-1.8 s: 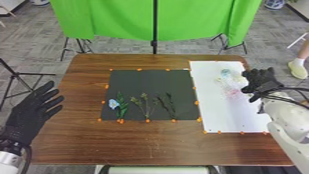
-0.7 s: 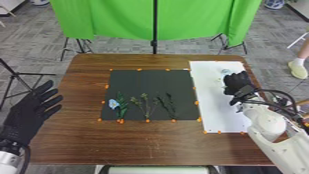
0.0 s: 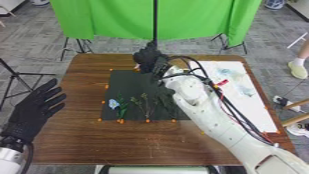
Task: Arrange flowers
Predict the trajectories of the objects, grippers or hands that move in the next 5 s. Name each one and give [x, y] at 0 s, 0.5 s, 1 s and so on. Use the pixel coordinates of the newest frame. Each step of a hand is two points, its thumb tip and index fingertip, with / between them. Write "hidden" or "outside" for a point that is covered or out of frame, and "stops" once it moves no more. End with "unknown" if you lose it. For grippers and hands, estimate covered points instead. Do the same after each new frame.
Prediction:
pink flower: [139, 67] [119, 83] [123, 83] [121, 86] [119, 88] stops
pale blue flower: [248, 91] [248, 91] [248, 91] [248, 91] [248, 91] [248, 91] [248, 91] hidden hidden [248, 91] [227, 90]
left hand: [40, 92]/[56, 81] [33, 94]/[48, 83] [38, 90]/[54, 78] [43, 86]/[58, 75] [46, 84]/[62, 73] [46, 84]/[62, 74] [44, 88]/[60, 77] [41, 91]/[57, 80] stops
right hand: [141, 70]/[136, 61] [121, 86]/[115, 77] [124, 86]/[119, 78] [123, 89]/[118, 80] [122, 91]/[117, 82] [120, 88]/[114, 77] [130, 73]/[125, 59] [192, 55]/[191, 38] [215, 72]/[216, 59] [238, 90]/[241, 79] [227, 95]/[229, 86]

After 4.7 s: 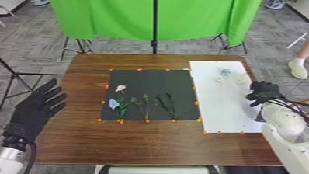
pale blue flower: [248, 91] [213, 89] [178, 86] [142, 84] [140, 86] [139, 89] [137, 92] stops
right hand: [248, 97]/[251, 87] [214, 94]/[214, 85] [179, 90]/[177, 82] [145, 87]/[140, 79] [144, 89]/[138, 81] [142, 92]/[136, 83] [140, 94]/[135, 85] [140, 95]/[134, 84] [148, 84]/[144, 72] [213, 69]/[214, 54] [220, 84]/[222, 71]

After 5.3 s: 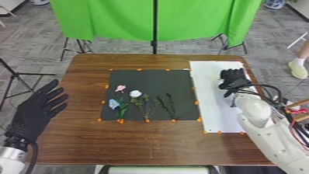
small cream flower: [219, 80] [217, 79] hidden [155, 92] [153, 94] [150, 96] [153, 100] [156, 102] stops
right hand: [220, 87]/[221, 76] [214, 83]/[215, 74] [196, 78]/[196, 68] [168, 90]/[166, 80] [155, 95]/[151, 86] [152, 96]/[148, 87] [152, 95]/[149, 85] [154, 91]/[152, 81] [178, 79]/[178, 64] [222, 77]/[226, 60] [238, 83]/[243, 73]

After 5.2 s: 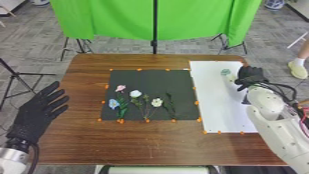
large white flower: [233, 79] [221, 75] [185, 73] [168, 79] [167, 83] [166, 86] stops
teal flower: [225, 73] [225, 73] hidden [225, 73] hidden hidden [225, 73] hidden hidden [185, 91] [182, 101]
right hand: [236, 82]/[239, 75] [224, 80]/[228, 72] [191, 77]/[191, 68] [176, 81]/[175, 71] [187, 80]/[187, 67] [198, 79]/[198, 64] [218, 77]/[221, 62] [220, 77]/[224, 67] [205, 83]/[206, 74] [187, 93]/[185, 84] [183, 101]/[181, 91]

